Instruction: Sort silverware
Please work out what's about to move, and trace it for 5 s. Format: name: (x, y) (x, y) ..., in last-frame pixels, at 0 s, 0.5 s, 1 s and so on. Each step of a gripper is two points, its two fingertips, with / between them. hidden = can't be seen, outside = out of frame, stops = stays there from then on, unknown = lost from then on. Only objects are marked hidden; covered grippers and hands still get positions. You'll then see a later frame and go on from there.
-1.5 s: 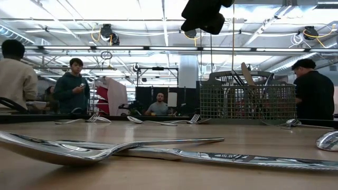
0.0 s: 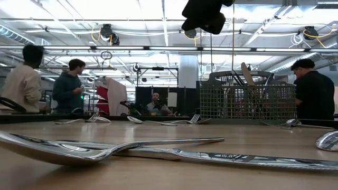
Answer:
silver fork: hidden (45, 1) hidden hidden hidden hidden hidden hidden (231, 3) (224, 14) (217, 46)
robot's right gripper: (184, 18)/(183, 29) outside outside outside outside outside outside outside outside (218, 12)/(218, 12) (212, 50)/(212, 50)

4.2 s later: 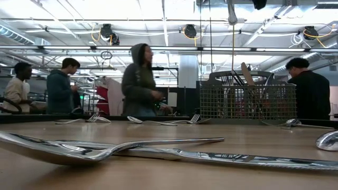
silver fork: (231, 3) (219, 22) (216, 62) (215, 75) (218, 83) (220, 89) (222, 96) stops
robot's left gripper: outside outside outside outside outside outside outside (112, 10)/outside (86, 81)/(94, 77) (78, 99)/(86, 100) (79, 112)/(86, 114)
robot's right gripper: outside (215, 26)/(215, 26) (212, 61)/(212, 61) (214, 75)/(214, 75) (216, 79)/(217, 79) (217, 80)/(218, 80) (217, 62)/(222, 65) (208, 24)/(211, 31) outside/(205, 10) stops

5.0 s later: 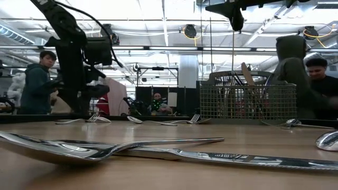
silver fork: (78, 120) (78, 120) (77, 120) (77, 120) (72, 120) (55, 108) (36, 99) (17, 97) (13, 61) hidden hidden
silver spoon: (95, 120) (95, 120) (95, 120) (95, 120) (92, 120) (74, 117) (63, 118) (60, 121) stops
robot's left gripper: (79, 112)/(86, 114) (78, 122)/(86, 122) (75, 125)/(78, 125) (73, 126)/(74, 126) (66, 125)/(66, 125) (55, 110)/(56, 110) (37, 101)/(37, 101) (12, 93)/(13, 93) (26, 76)/(27, 75) (139, 22)/(139, 20) outside
robot's right gripper: outside/(205, 8) outside/(205, 10) outside/(205, 10) outside/(204, 1) outside outside outside outside outside outside outside

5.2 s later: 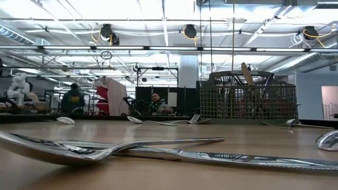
silver fork: hidden hidden hidden hidden hidden hidden (214, 36) (218, 54) (223, 66) (225, 82) (226, 92)
robot's left gripper: outside outside outside outside outside (167, 0)/outside outside (147, 0)/outside stops
robot's right gripper: outside outside outside outside outside outside (213, 36)/(213, 36) (214, 52)/(214, 52) (219, 62)/(219, 62) (223, 73)/(223, 73) (222, 75)/(226, 73)

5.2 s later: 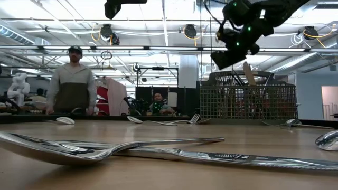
robot's left gripper: (146, 2)/outside (144, 7)/outside (127, 35)/(125, 28) (139, 78)/(137, 76) (166, 99)/(165, 101) (174, 114)/(172, 116) (173, 115)/(171, 116) (168, 119)/(167, 120) (172, 117)/(170, 118) (167, 120)/(165, 121) (162, 121)/(160, 121)
robot's right gripper: (220, 70)/(226, 67) (209, 37)/(217, 37) (190, 6)/(193, 16) outside/(193, 1) outside outside outside outside outside outside outside

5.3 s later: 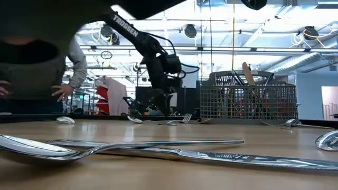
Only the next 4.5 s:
silver fork: (175, 121) (175, 121) (175, 121) (173, 120) (170, 120) (170, 119) (172, 107) (171, 63) hidden hidden
large silver spoon: (104, 148) (104, 148) (104, 148) (108, 147) (117, 145) stops
robot's left gripper: (167, 114)/(165, 115) (174, 117)/(173, 118) (171, 118)/(170, 118) (164, 121)/(163, 122) (164, 122)/(162, 122) (163, 122)/(162, 122) (165, 111)/(165, 111) (169, 69)/(169, 69) outside outside

